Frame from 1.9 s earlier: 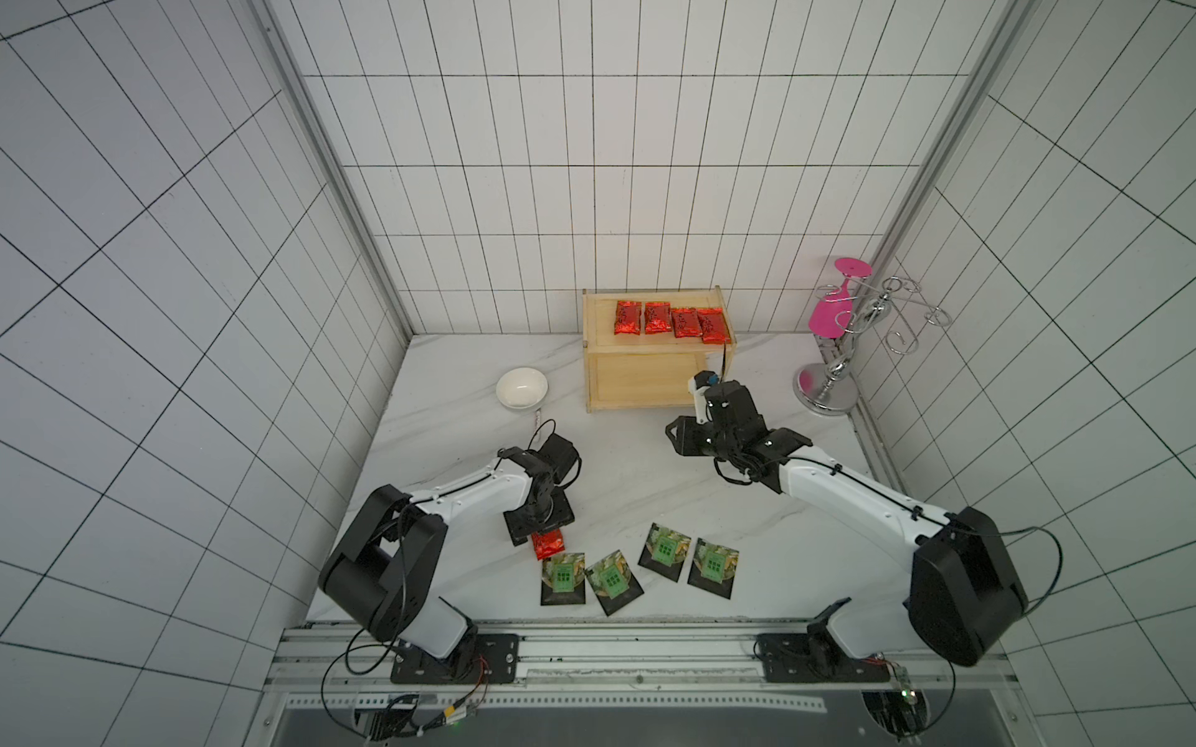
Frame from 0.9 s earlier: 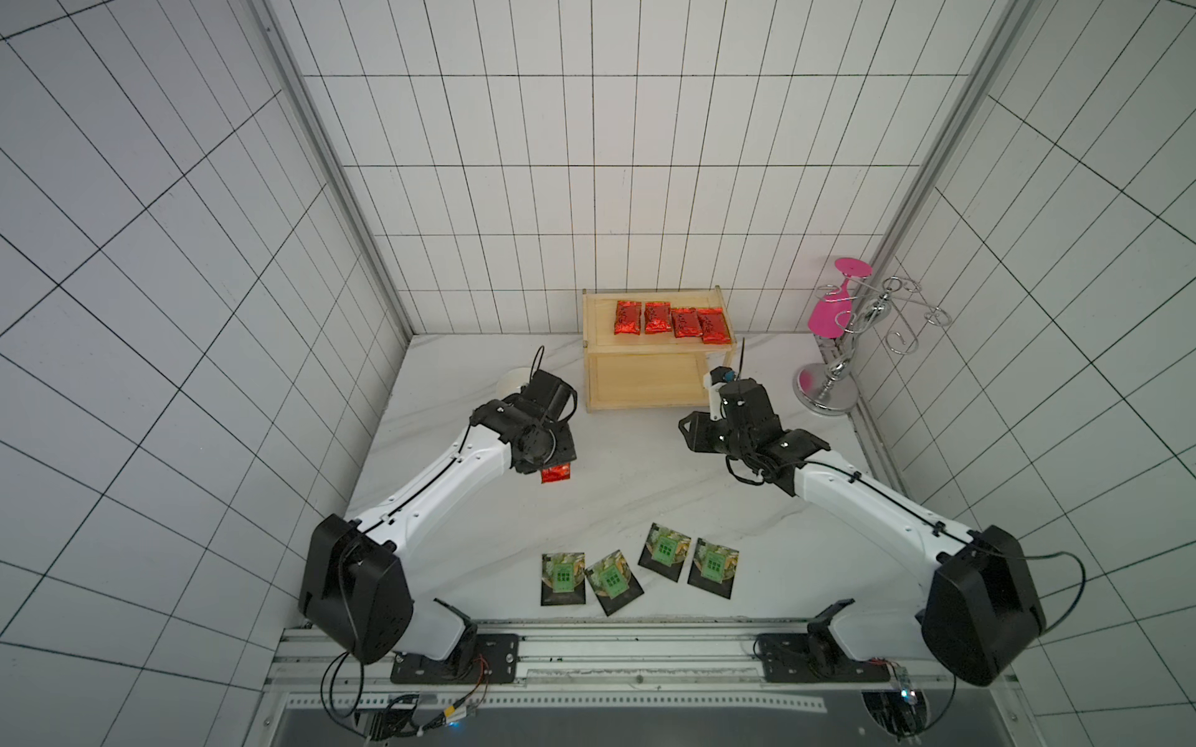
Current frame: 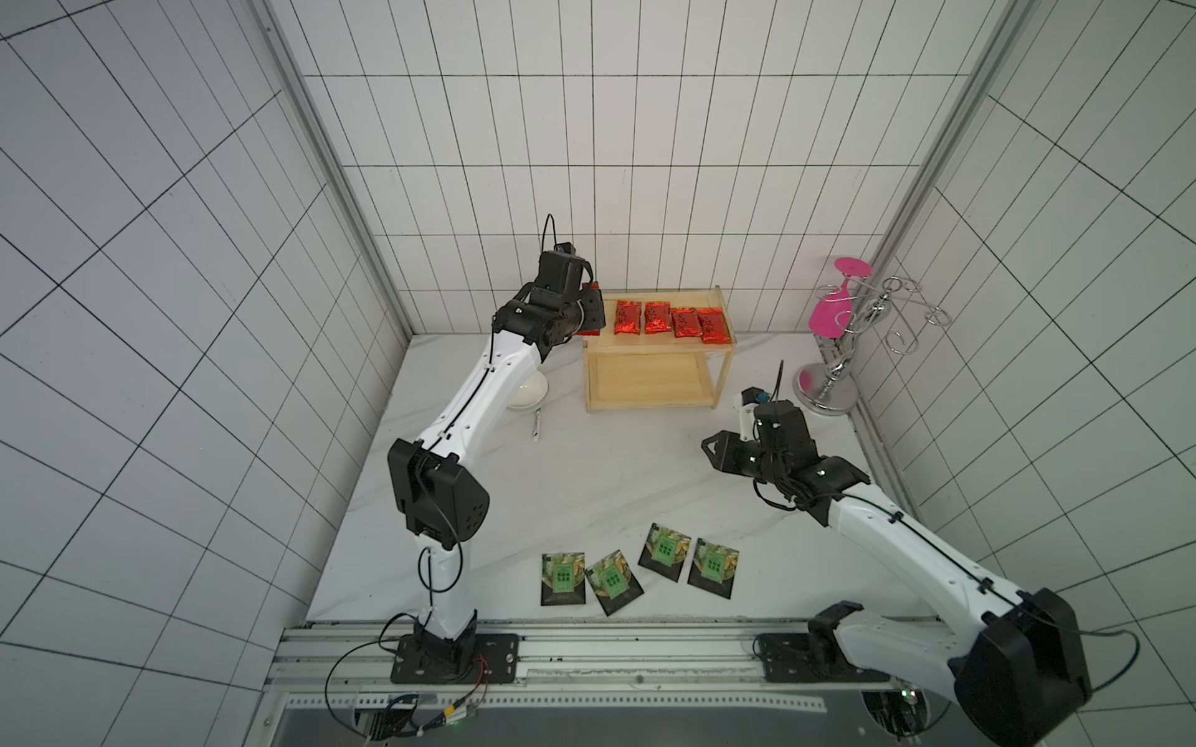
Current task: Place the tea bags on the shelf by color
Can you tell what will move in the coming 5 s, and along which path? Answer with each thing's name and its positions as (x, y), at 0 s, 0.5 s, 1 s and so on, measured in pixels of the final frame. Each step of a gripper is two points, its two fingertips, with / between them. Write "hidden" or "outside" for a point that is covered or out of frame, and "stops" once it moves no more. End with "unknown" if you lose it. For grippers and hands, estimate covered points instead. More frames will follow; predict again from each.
robot's left gripper: (578, 308)/(603, 305) (579, 305)/(602, 300) (585, 308)/(608, 303) (584, 312)/(611, 306) (565, 334)/(595, 325) (512, 452)/(540, 435) (505, 489)/(531, 466) (504, 484)/(529, 460) (500, 496)/(524, 471) stops
robot's right gripper: (702, 444)/(714, 447) (695, 452)/(707, 454) (694, 450)/(706, 453) (695, 449)/(706, 452) (681, 454)/(696, 454) (600, 552)/(620, 518) (565, 578)/(576, 537) (569, 573)/(580, 534) (575, 549)/(591, 514) (562, 547)/(581, 507) (570, 587)/(585, 539)

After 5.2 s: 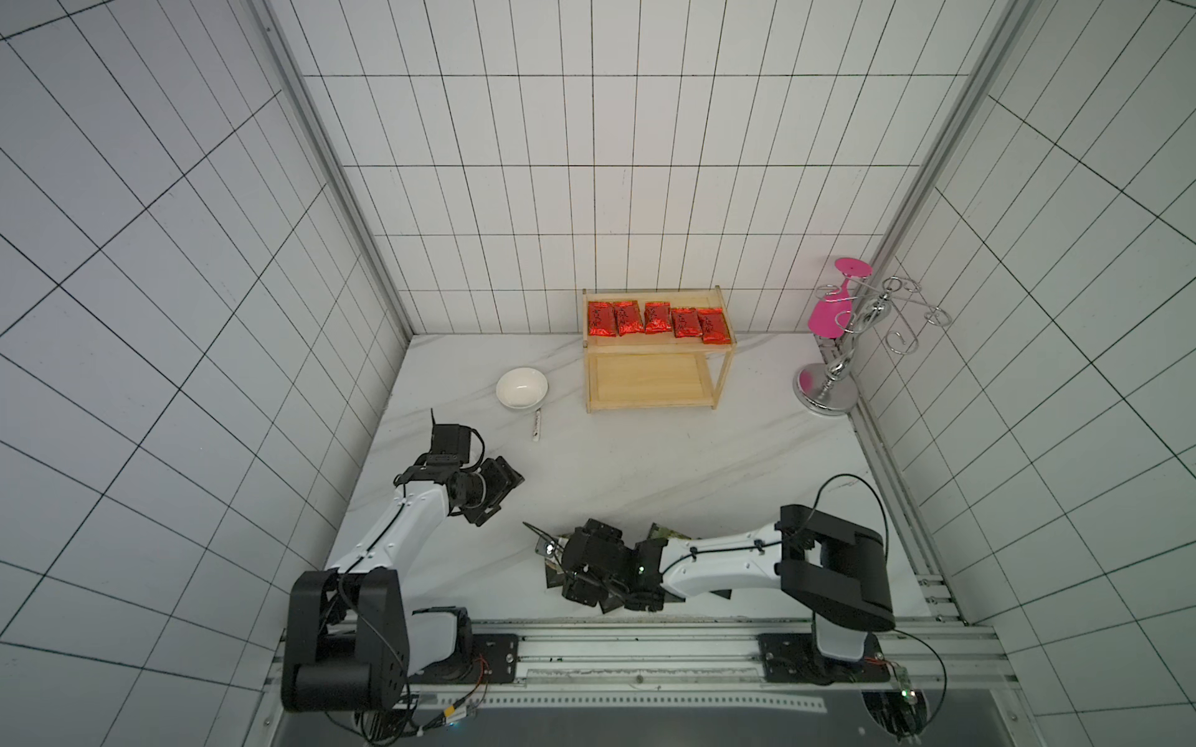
green tea bag: (566, 562) (568, 523) (570, 521) (571, 520) (571, 520) (572, 519) (574, 519) (572, 518) (572, 502) (576, 464) (590, 430)
robot's left gripper: (500, 506)/(522, 479) (525, 520)/(544, 500) (536, 524)/(551, 511) (550, 522)/(558, 515) (551, 515)/(560, 508) (553, 505)/(558, 501) (552, 510)/(553, 509) (546, 512)/(559, 504) (556, 510)/(557, 510) (558, 466)/(558, 466) (572, 419)/(572, 419)
robot's right gripper: (569, 577)/(585, 531) (581, 535)/(602, 500) (582, 503)/(590, 495) (583, 511)/(588, 507) (583, 509)/(588, 506) (586, 508)/(590, 505) (588, 499)/(593, 497) (583, 510)/(585, 509) (583, 507)/(585, 506) (614, 439)/(618, 440) (619, 429)/(618, 446)

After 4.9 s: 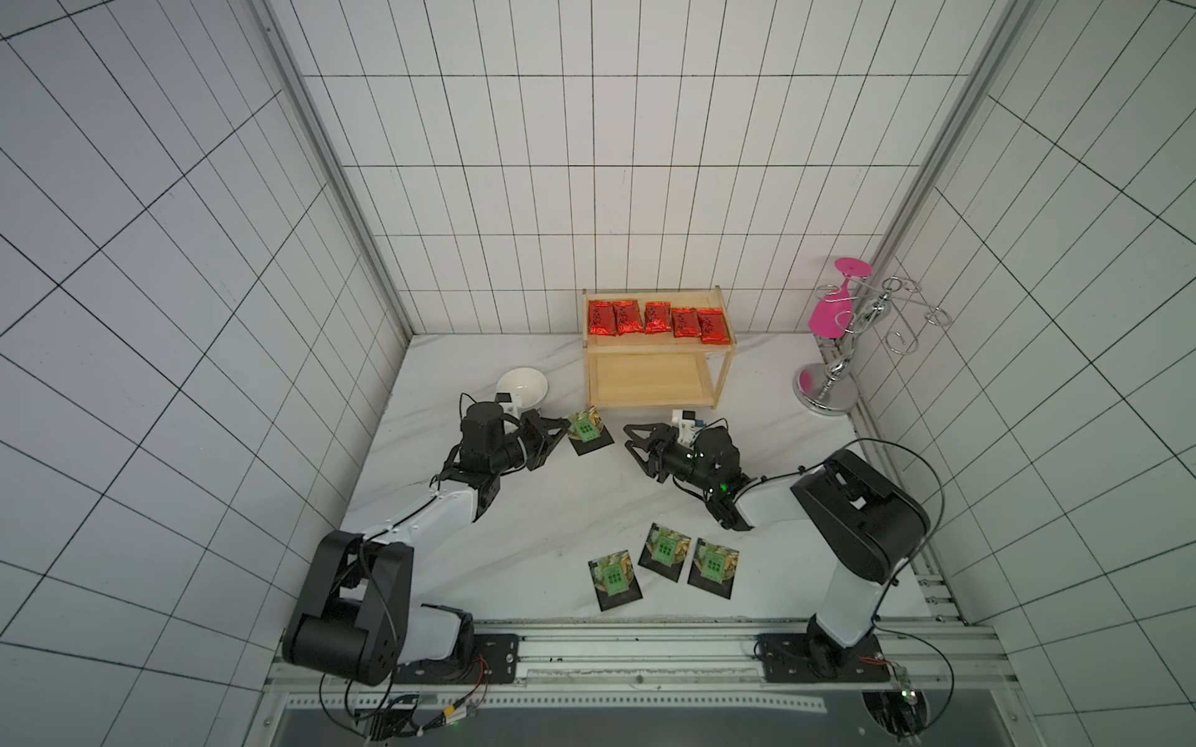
green tea bag: (589, 431) (593, 424) (593, 422) (616, 403) (624, 384) (619, 380) (612, 379) stops
robot's left gripper: (569, 423)/(569, 423) (575, 415)/(575, 415) (574, 415)/(574, 415) (549, 424)/(558, 399) (530, 439)/(542, 414) stops
robot's right gripper: (624, 428)/(625, 443) (618, 421)/(615, 433) (614, 424)/(614, 424) (637, 409)/(637, 410) (642, 388)/(642, 388) (632, 382)/(633, 383) (625, 379)/(625, 380) (621, 383)/(623, 386) stops

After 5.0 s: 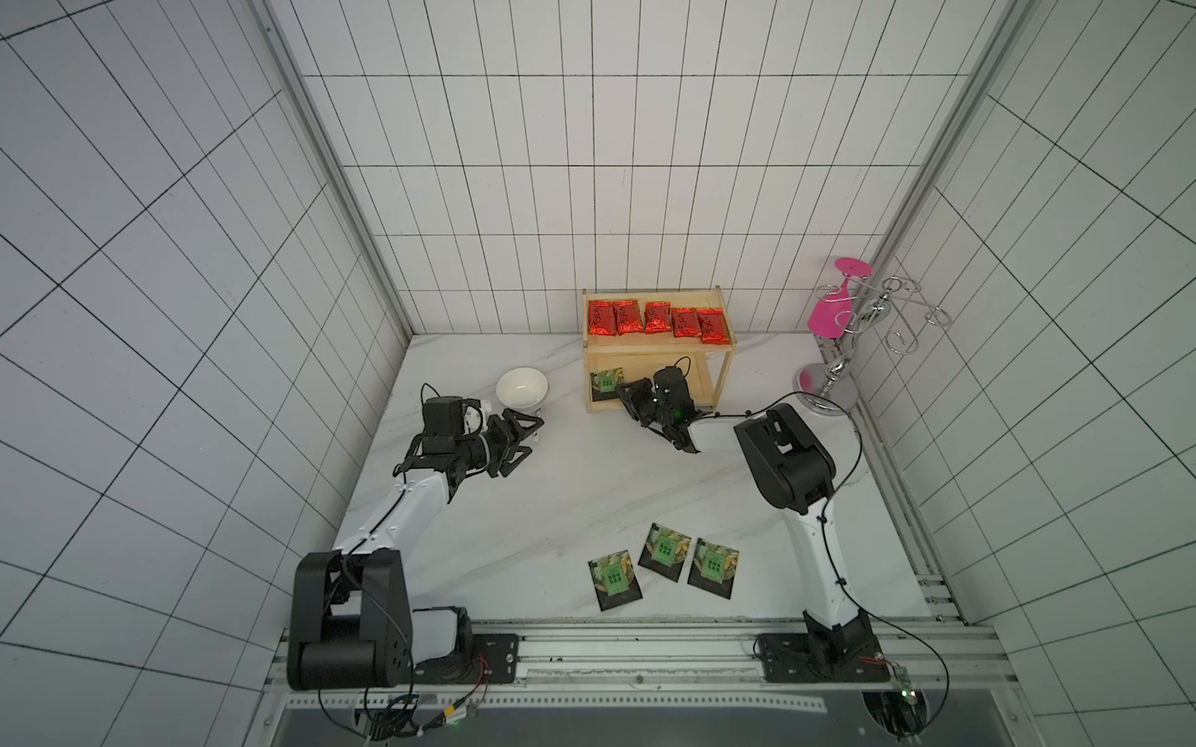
green tea bag: (615, 579) (615, 579) (615, 579) (615, 579) (615, 579) (615, 579) (615, 579) (597, 562) (588, 546) (594, 517) (596, 508)
robot's left gripper: (530, 448)/(542, 422) (530, 449)/(541, 423) (530, 448)/(541, 422) (529, 448)/(541, 422) (528, 450)/(541, 424) (540, 487)/(560, 464) (549, 494)/(572, 474) (545, 498)/(566, 477) (530, 512)/(551, 488) (540, 517)/(558, 497) (578, 507)/(594, 495)
robot's right gripper: (618, 386)/(621, 394) (616, 388)/(621, 396) (616, 390)/(621, 395) (616, 391)/(626, 396) (619, 398)/(634, 403) (623, 532)/(638, 515) (620, 594)/(633, 567) (611, 559)/(623, 541) (595, 581)/(618, 536) (590, 526)/(617, 494) (617, 485)/(632, 480)

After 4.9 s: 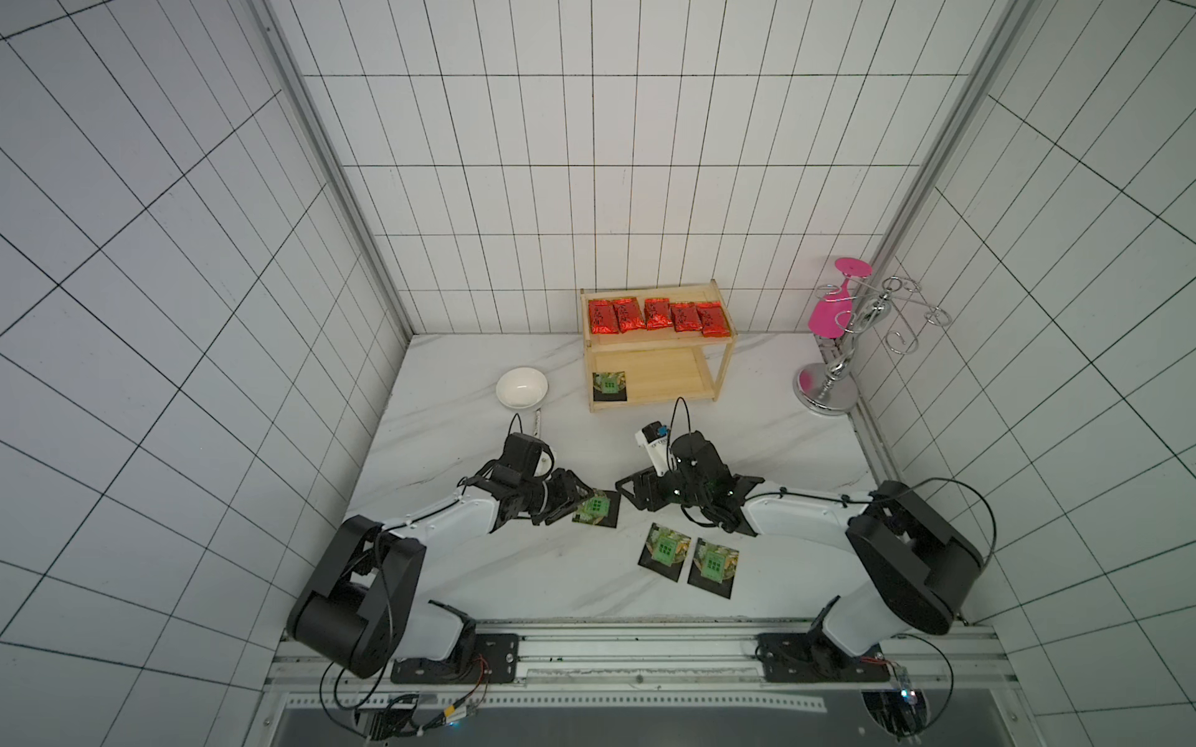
green tea bag: (596, 508) (598, 506) (598, 506) (595, 503) (603, 467) (600, 450) (596, 446) stops
robot's left gripper: (576, 506)/(593, 493) (577, 513)/(594, 501) (578, 513)/(595, 501) (576, 511)/(592, 498) (559, 484)/(575, 466) (582, 465)/(591, 447) (580, 459)/(584, 452) (576, 457)/(578, 454) (573, 437)/(574, 436) stops
robot's right gripper: (615, 487)/(631, 480) (623, 491)/(634, 494) (615, 485)/(624, 491) (607, 489)/(611, 493) (617, 461)/(617, 461) (618, 433)/(618, 434) (613, 441)/(613, 441) stops

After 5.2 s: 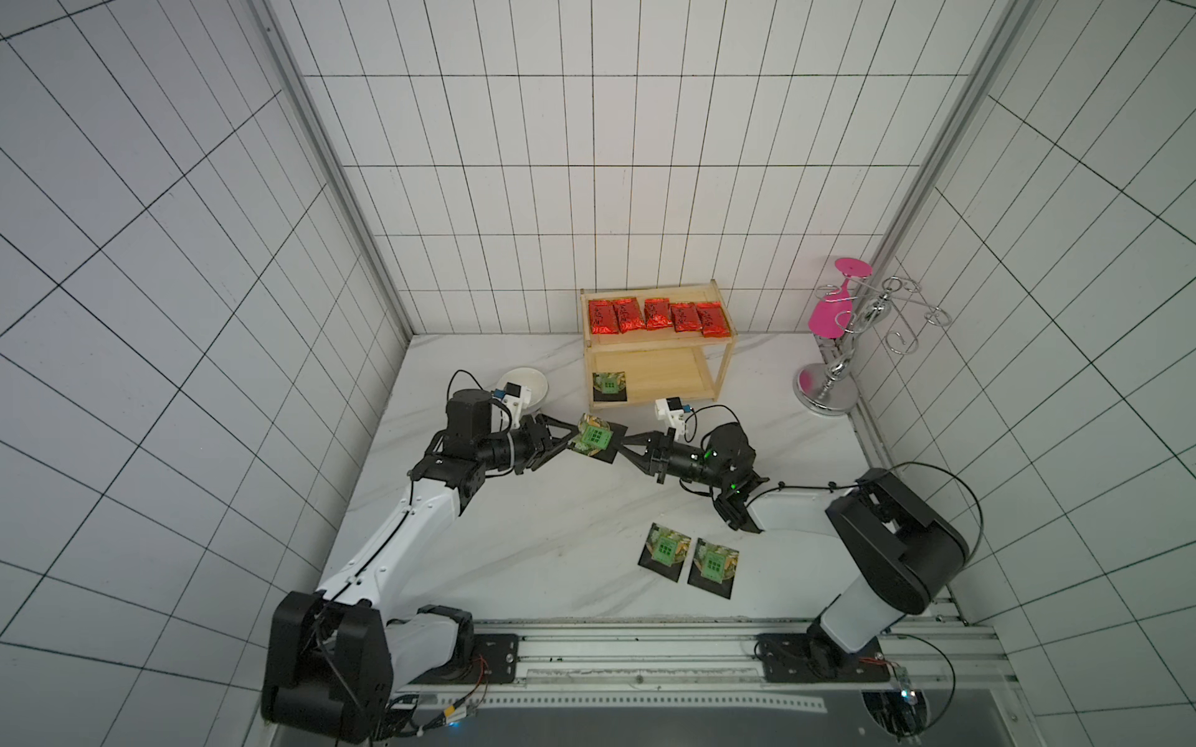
green tea bag: (598, 439) (642, 393) (650, 374) (642, 375) (640, 382) stops
robot's left gripper: (566, 441)/(576, 429) (527, 446)/(545, 430) (525, 453)/(544, 438) (528, 456)/(546, 440) (528, 457)/(547, 441) (527, 456)/(545, 441) (526, 456)/(544, 440) (524, 458)/(543, 442) (524, 457)/(542, 442) (571, 494)/(596, 483) (579, 492)/(605, 480)
robot's right gripper: (614, 440)/(614, 441) (656, 406)/(656, 407) (654, 378)/(655, 380) (646, 373)/(647, 376) (644, 376)/(645, 380) (641, 377)/(644, 388) (640, 380)/(644, 395) (635, 380)/(643, 399) (627, 392)/(642, 410) (659, 507)/(678, 502) (662, 567)/(679, 555)

